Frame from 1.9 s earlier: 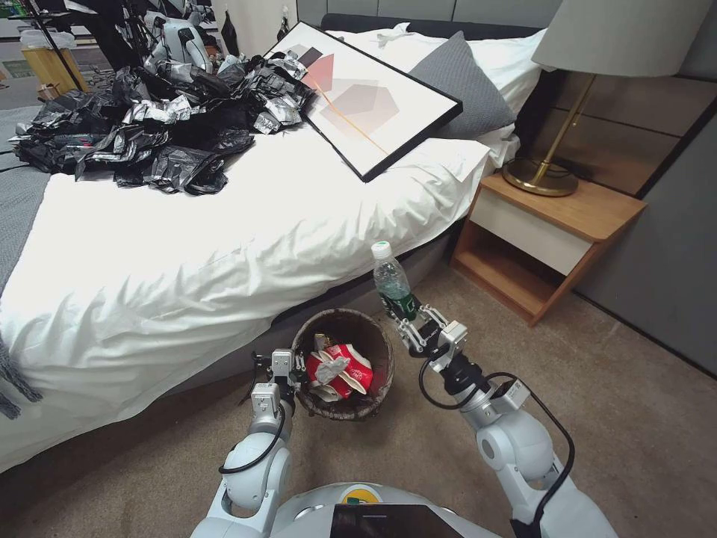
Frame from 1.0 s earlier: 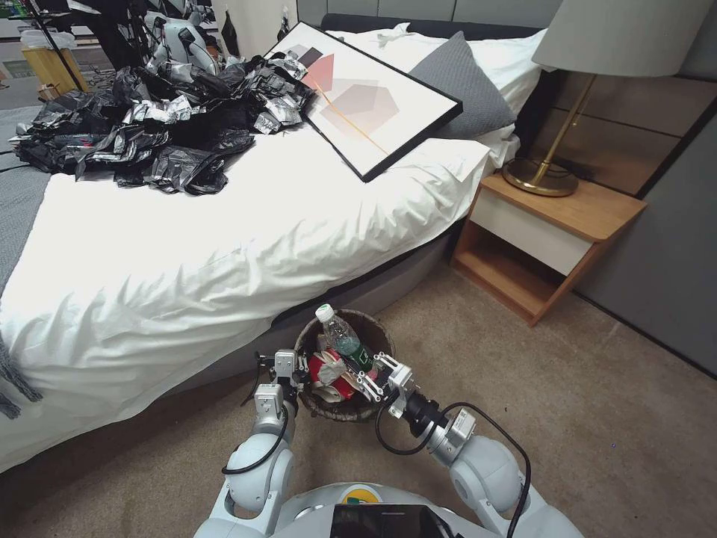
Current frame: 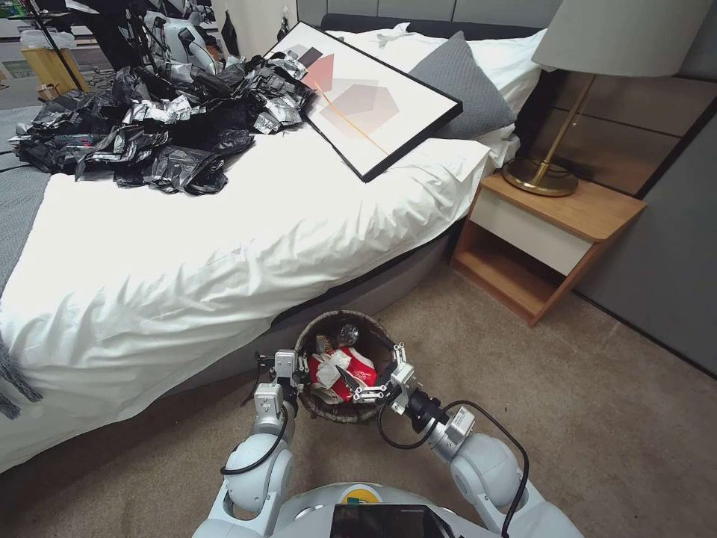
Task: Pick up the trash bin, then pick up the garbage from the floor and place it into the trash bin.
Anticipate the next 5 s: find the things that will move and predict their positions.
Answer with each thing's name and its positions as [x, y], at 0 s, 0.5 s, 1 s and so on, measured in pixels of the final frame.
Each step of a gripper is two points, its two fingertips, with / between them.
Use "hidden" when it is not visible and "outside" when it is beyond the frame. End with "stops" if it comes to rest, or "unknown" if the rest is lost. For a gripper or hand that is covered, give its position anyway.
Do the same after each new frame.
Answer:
robot's right gripper: [369, 335]/[337, 369] [373, 314]/[338, 350] [389, 286]/[349, 319] [482, 297]/[431, 302] [486, 313]/[437, 315] [485, 310]/[437, 311] [484, 308]/[435, 310] [480, 307]/[432, 309] stops

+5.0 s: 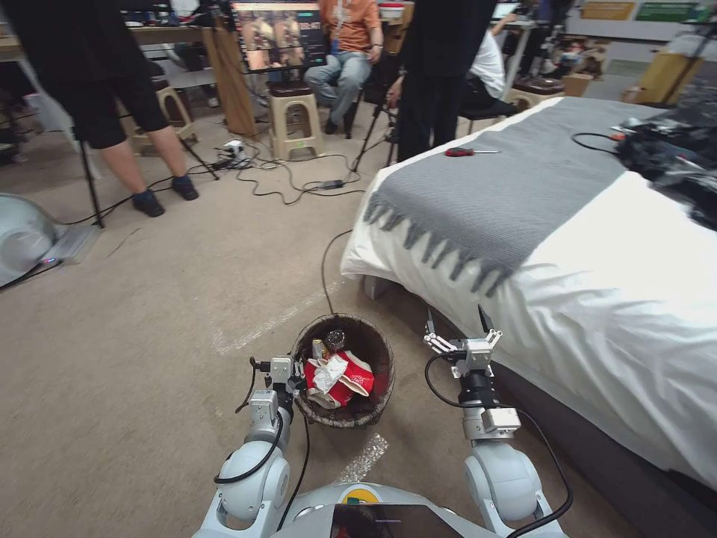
plastic bottle with green label: [335, 341] [335, 340] [338, 340] [340, 340] [341, 346] [339, 362] stops
robot's left gripper: [300, 347]/[302, 347] [301, 346]/[303, 346] [301, 346]/[303, 346] [301, 344]/[303, 344] [310, 358]/[312, 358] [304, 377]/[305, 377] [301, 378]/[302, 378] [293, 375]/[312, 371] [285, 363]/[322, 357] [282, 331]/[322, 330] [259, 315]/[304, 317]
robot's right gripper: [477, 306]/[429, 309] [476, 306]/[428, 309] [475, 307]/[427, 310] [474, 307]/[426, 310] [474, 306]/[426, 309] [474, 307]/[426, 310] [473, 308]/[425, 311] [471, 309]/[422, 313] [468, 310]/[420, 316] [467, 309]/[419, 315] [488, 317]/[437, 318]

